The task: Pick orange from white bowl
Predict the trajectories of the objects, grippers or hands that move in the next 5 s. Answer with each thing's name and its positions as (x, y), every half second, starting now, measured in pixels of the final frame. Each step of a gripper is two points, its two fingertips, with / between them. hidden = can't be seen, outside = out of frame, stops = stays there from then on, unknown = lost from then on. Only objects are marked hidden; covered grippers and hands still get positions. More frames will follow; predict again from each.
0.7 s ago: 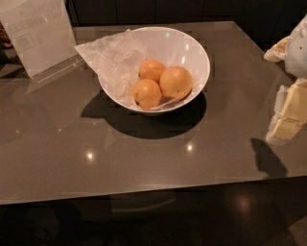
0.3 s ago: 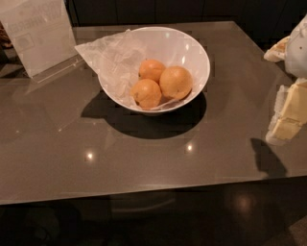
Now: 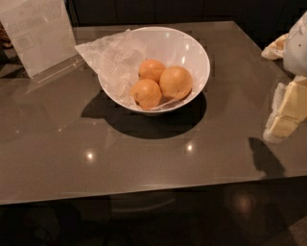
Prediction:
robot gripper: (271, 138)/(263, 55) (238, 123)/(225, 48) (220, 114)/(207, 44) (209, 108)/(199, 42) (197, 101)/(188, 41) (186, 94)/(179, 44) (184, 94)/(178, 47) (184, 95)/(177, 47) (181, 96)/(176, 48) (179, 97)/(176, 51) (179, 100)/(177, 57)

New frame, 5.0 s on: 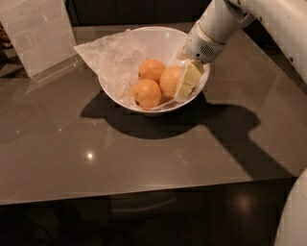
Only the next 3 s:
large orange: (176, 83) (176, 83) (176, 83) (176, 82) (183, 76) (194, 66) (205, 56)
robot gripper: (179, 100)/(177, 57) (177, 102)/(176, 62) (175, 103)/(177, 66) (174, 101)/(179, 68) (180, 95)/(186, 62) (190, 88)/(196, 51) (200, 81)/(205, 40)

